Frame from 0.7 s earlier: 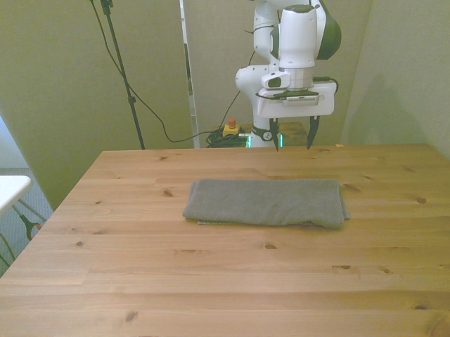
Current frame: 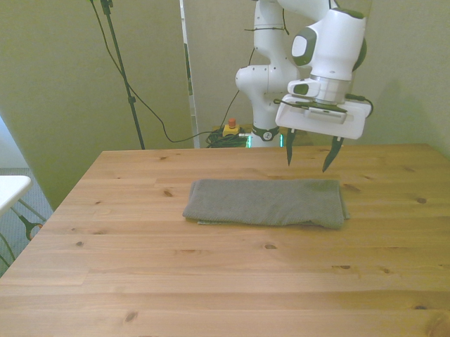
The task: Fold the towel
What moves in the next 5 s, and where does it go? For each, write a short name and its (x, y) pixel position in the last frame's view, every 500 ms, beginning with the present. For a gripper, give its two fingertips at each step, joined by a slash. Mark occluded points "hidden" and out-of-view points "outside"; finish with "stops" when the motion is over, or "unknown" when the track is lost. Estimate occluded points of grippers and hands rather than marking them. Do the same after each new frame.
gray towel: (266, 202) (266, 202) (266, 202) (266, 202) (265, 202) (262, 202) (259, 201) (257, 201) (257, 201) (255, 198) (254, 196)
gripper: (291, 161)/(322, 167) (323, 183)/(356, 191) (325, 186)/(353, 197) (325, 190)/(352, 201) (311, 191)/(337, 203) (298, 189)/(324, 202) (300, 191)/(323, 202) (308, 193)/(318, 198) (321, 189)/(322, 189) (325, 169)/(325, 169) (304, 155)/(305, 155)

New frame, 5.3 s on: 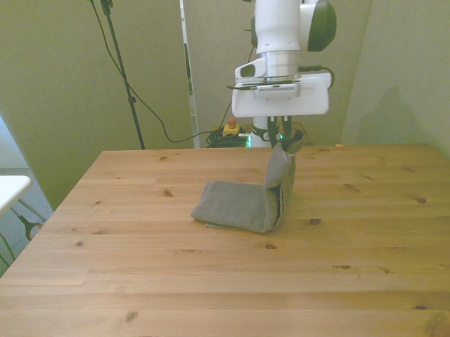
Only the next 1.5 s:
gray towel: (253, 194) (244, 192) (239, 192) (238, 197)
gripper: (284, 155)/(284, 155) (250, 153)/(250, 153) (234, 157)/(235, 157) (234, 156)/(238, 155)

